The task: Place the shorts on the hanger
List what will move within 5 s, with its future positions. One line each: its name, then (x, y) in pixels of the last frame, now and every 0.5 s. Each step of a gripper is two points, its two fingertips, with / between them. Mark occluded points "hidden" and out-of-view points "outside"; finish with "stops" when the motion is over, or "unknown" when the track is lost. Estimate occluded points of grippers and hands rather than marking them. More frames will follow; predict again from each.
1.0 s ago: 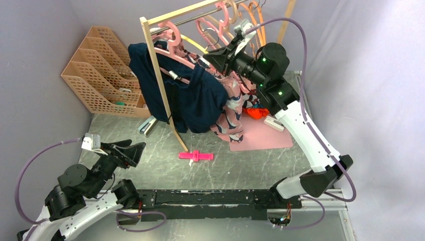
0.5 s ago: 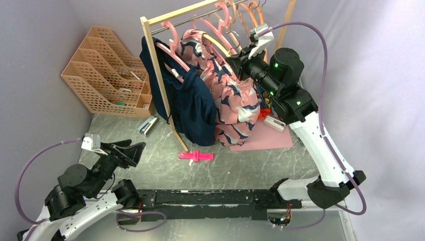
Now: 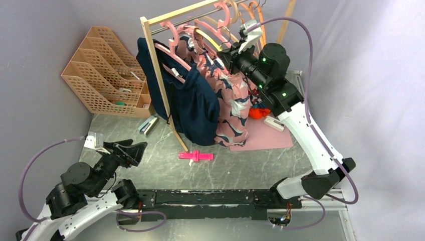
pink patterned shorts: (220, 87) (216, 75) (212, 67) (209, 64) (208, 68) (210, 73) (211, 76) (214, 79) (222, 83) (224, 86) (223, 88)
yellow hanger: (215, 44) (214, 32) (210, 26) (205, 24) (201, 29) (202, 32) (205, 36) (208, 39) (212, 37) (208, 40) (207, 39)
robot's right gripper: (219, 51)/(221, 51) (217, 38)/(219, 37) (212, 33)/(213, 32) (207, 30)/(208, 29) (201, 35)/(202, 34) (204, 42)/(213, 38) (211, 58)/(221, 54) (216, 68)/(220, 66) (224, 64)/(225, 64) (222, 65)/(224, 65) (218, 68)/(226, 65)

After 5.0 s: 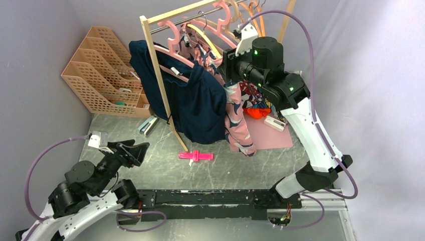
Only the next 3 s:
robot's right gripper: (218, 68)/(228, 64) (228, 81)/(240, 76) (240, 83)/(253, 80) (235, 96)/(246, 90) (233, 96)/(244, 91) (237, 97)/(249, 95) (258, 99)/(274, 97)

